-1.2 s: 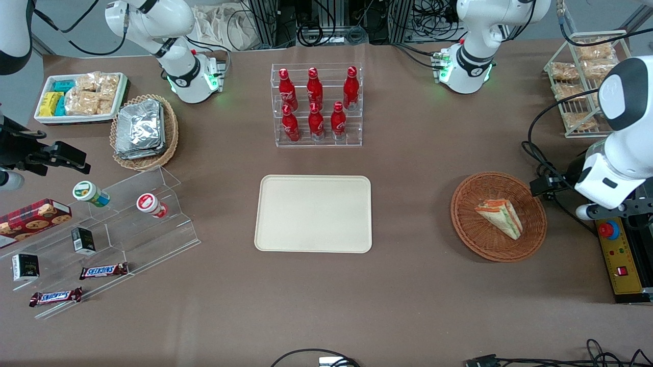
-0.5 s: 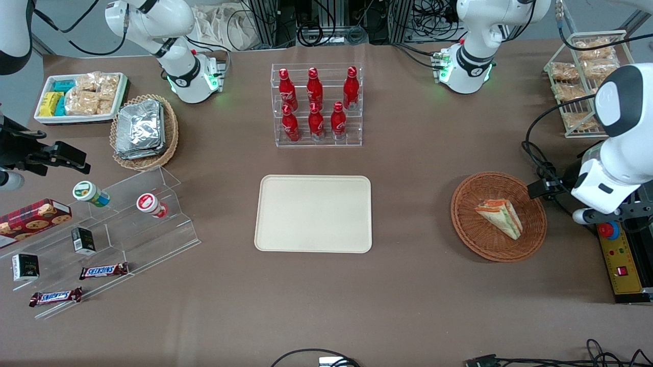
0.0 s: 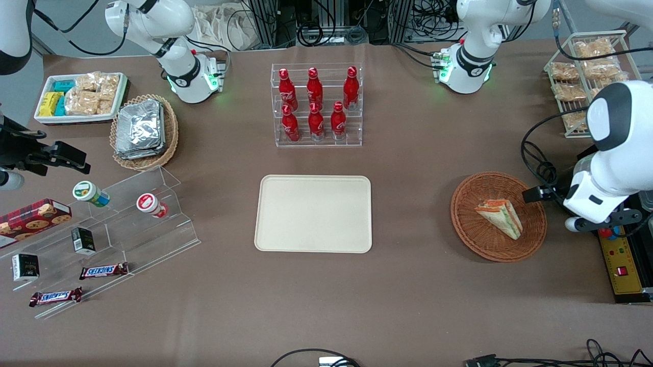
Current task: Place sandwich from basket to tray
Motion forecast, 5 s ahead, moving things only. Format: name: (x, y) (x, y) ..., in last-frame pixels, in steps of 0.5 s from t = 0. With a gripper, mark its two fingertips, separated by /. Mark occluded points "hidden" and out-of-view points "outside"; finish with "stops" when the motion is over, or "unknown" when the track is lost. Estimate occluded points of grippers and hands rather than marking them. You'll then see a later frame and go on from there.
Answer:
wrapped triangular sandwich: (500, 217) (500, 217) (500, 217) (500, 217) (500, 217) (500, 217) (501, 218) (505, 220) (494, 223) (468, 225) (427, 229)
gripper: (527, 199)/(562, 192) (522, 215)/(550, 200) (510, 220)/(530, 201) (501, 225)/(519, 205) (498, 225)/(516, 205) (498, 225)/(515, 205) (496, 222)/(508, 210) (504, 223)/(510, 216) (515, 225)/(524, 216) (466, 227)/(478, 218) (428, 218)/(433, 215)

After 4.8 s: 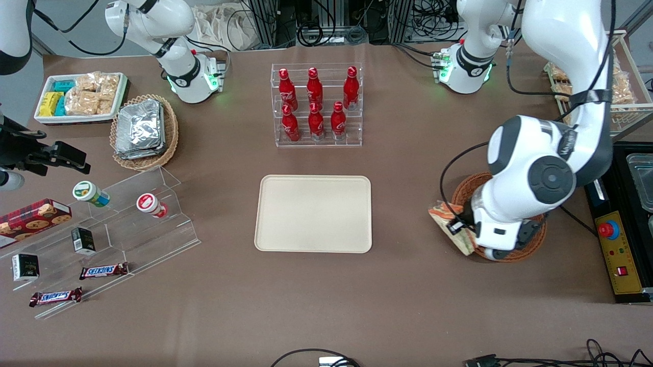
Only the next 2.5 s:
wrapped triangular sandwich: (453, 226) (395, 233) (357, 229) (352, 217) stops
gripper: (452, 226)/(462, 218) (379, 216)/(385, 214) (349, 221)/(353, 220) (345, 212)/(360, 210) (355, 220)/(384, 214) (436, 212)/(467, 199)

